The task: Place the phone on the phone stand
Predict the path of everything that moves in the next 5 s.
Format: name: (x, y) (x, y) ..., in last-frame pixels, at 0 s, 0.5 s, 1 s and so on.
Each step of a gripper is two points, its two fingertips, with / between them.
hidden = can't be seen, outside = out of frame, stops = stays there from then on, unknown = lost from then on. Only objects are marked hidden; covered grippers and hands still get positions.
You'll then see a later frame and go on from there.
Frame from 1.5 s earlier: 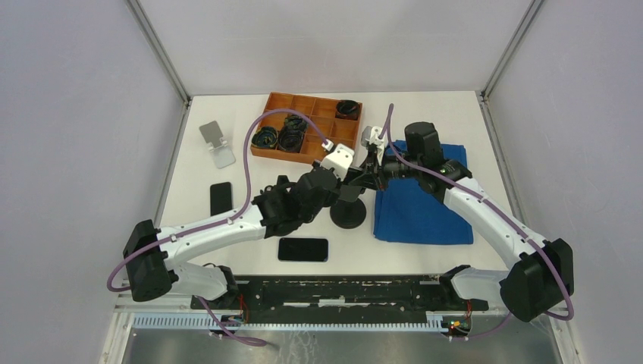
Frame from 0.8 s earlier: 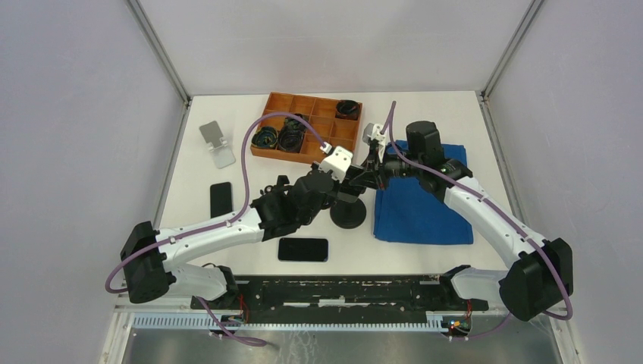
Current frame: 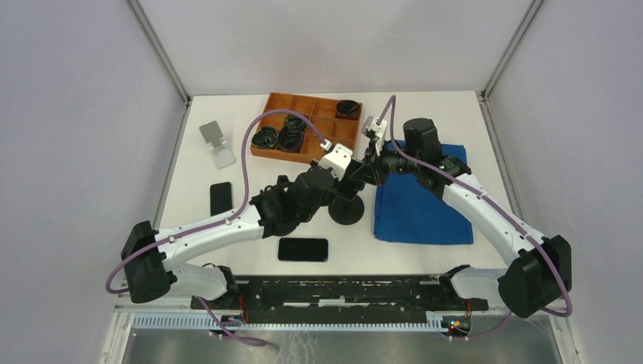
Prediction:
black stand with mounted phone: (348, 195) (347, 194) (346, 193) (346, 189) (346, 180) (347, 174) (362, 166) (373, 146) (374, 125) (379, 113) (379, 113)
robot's left gripper: (333, 174)/(333, 174) (331, 174)/(331, 174) (331, 174)/(331, 174) (331, 175)/(332, 175) (349, 181)/(350, 181) (327, 176)/(342, 184) (293, 151)/(322, 164) (282, 162)/(310, 178) (279, 160)/(306, 176) stops
robot's right gripper: (353, 174)/(354, 171) (350, 172)/(351, 170) (348, 172)/(349, 170) (347, 173)/(349, 171) (350, 152)/(352, 150) (352, 152)/(354, 150) (368, 148)/(369, 145) (380, 124)/(382, 123) (381, 100)/(383, 99) (382, 90)/(386, 88) (376, 94)/(393, 79)

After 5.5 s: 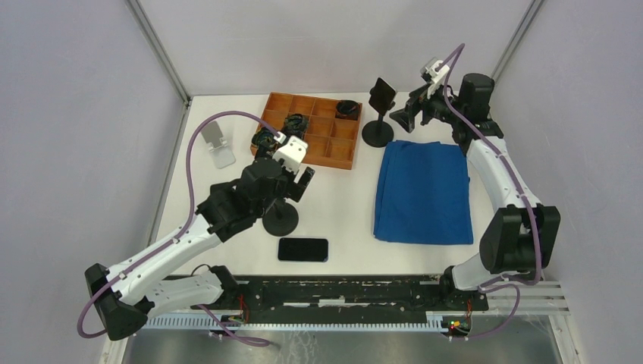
robot's left gripper: (276, 159)/(304, 175) (272, 157)/(302, 173) (270, 154)/(299, 167) (272, 157)/(302, 169) (268, 162)/(298, 173) (267, 163)/(296, 174) (268, 164)/(296, 176) (272, 172)/(293, 181) (277, 175)/(290, 182) (281, 177)/(290, 182) (283, 174)/(292, 179)
robot's right gripper: (391, 114)/(409, 94) (392, 170)/(408, 146) (387, 196)/(398, 170) (386, 199)/(397, 173) stops

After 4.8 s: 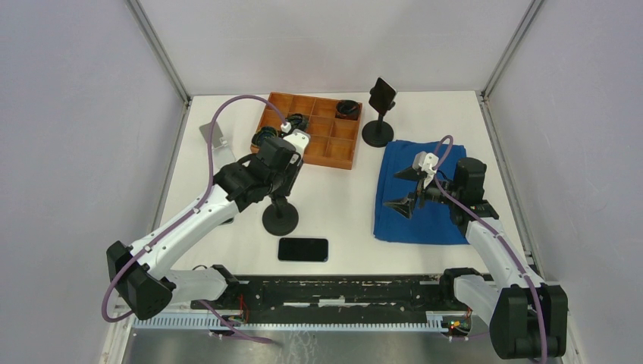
black clamp phone stand: (280, 206) (298, 194) (317, 191) (329, 193) (332, 193) (332, 193) (332, 193) (332, 193) (332, 193) (331, 177) (331, 177)
robot's left gripper: (282, 176)/(291, 181) (293, 169)/(301, 174) (329, 168)/(334, 174) (348, 169)/(352, 175) (345, 160)/(356, 175) (317, 145)/(337, 160) (303, 197)/(318, 206) (319, 202)/(326, 205) (327, 196)/(331, 197) (325, 181)/(329, 182) (315, 182)/(322, 182)

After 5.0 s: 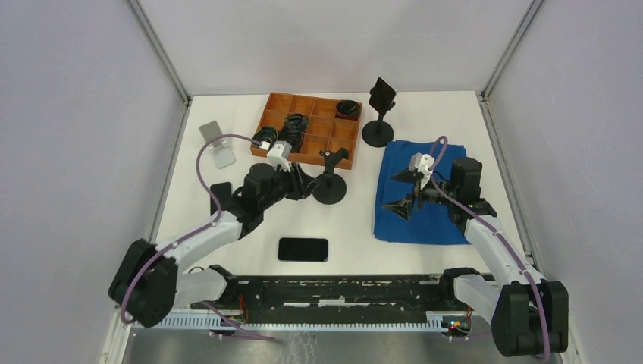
robot's left gripper: (310, 179)/(319, 180) (306, 175)/(324, 178) (320, 171)/(338, 170) (326, 166)/(334, 167) (317, 161)/(327, 164) (304, 152)/(323, 157) (276, 148)/(306, 159) (247, 157)/(278, 165) (234, 157)/(266, 162) (226, 156)/(259, 159) (225, 155)/(258, 159)
robot's right gripper: (382, 205)/(390, 178) (381, 205)/(389, 179) (381, 205)/(390, 179) (381, 205)/(390, 179) (381, 205)/(389, 179) (381, 205)/(389, 179) (373, 216)/(377, 187) (343, 257)/(335, 226) (313, 270)/(306, 240) (297, 267)/(295, 239) (301, 265)/(301, 237)

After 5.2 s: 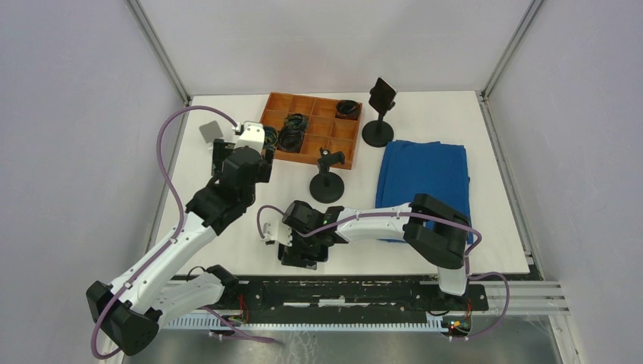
black phone with blue edge: (303, 249) (303, 249) (303, 249) (318, 232) (325, 228) (330, 221) (329, 221) (328, 220) (322, 219) (319, 221) (330, 221)
robot's left gripper: (225, 155)/(258, 159) (226, 155)/(259, 159) (226, 155)/(259, 159) (237, 156)/(269, 160) (264, 193)/(288, 187) (289, 214)/(301, 203) (310, 218)/(318, 211) (316, 212)/(316, 211) (309, 209)/(311, 209) (315, 211)/(316, 212) (331, 216)/(332, 217)
robot's right gripper: (302, 265)/(303, 237) (302, 263)/(303, 236) (303, 256)/(305, 235) (315, 242)/(318, 221) (324, 238)/(327, 217) (327, 230)/(330, 209) (325, 231)/(329, 211) (325, 229)/(329, 209) (333, 231)/(332, 204) (344, 225)/(340, 195) (349, 229)/(343, 199)

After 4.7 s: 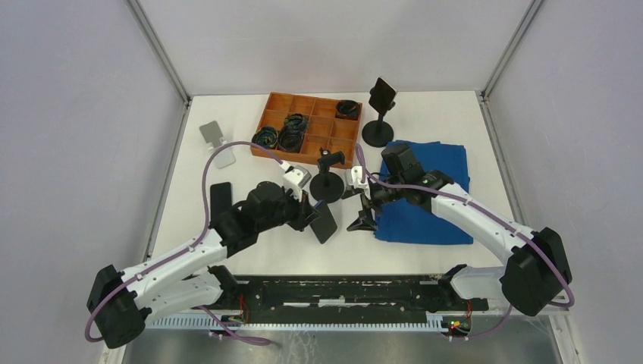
black phone with blue edge: (321, 221) (334, 221) (345, 221) (349, 215) (348, 199) (345, 175) (341, 151) (333, 138) (323, 141) stops
robot's left gripper: (319, 212)/(320, 213) (334, 216)/(335, 217) (341, 214)/(341, 215) (347, 208)/(347, 209) (354, 203)/(355, 204) (352, 205)/(352, 206) (342, 175)/(343, 177) (333, 130)/(334, 131) (318, 133)/(319, 134) stops
robot's right gripper: (347, 228)/(342, 198) (349, 230)/(343, 201) (348, 236)/(340, 209) (347, 235)/(340, 212) (350, 239)/(342, 216) (353, 237)/(344, 211) (359, 222)/(355, 192) (354, 182)/(362, 151) (341, 165)/(348, 149) (339, 161)/(347, 150) (339, 161)/(345, 154)

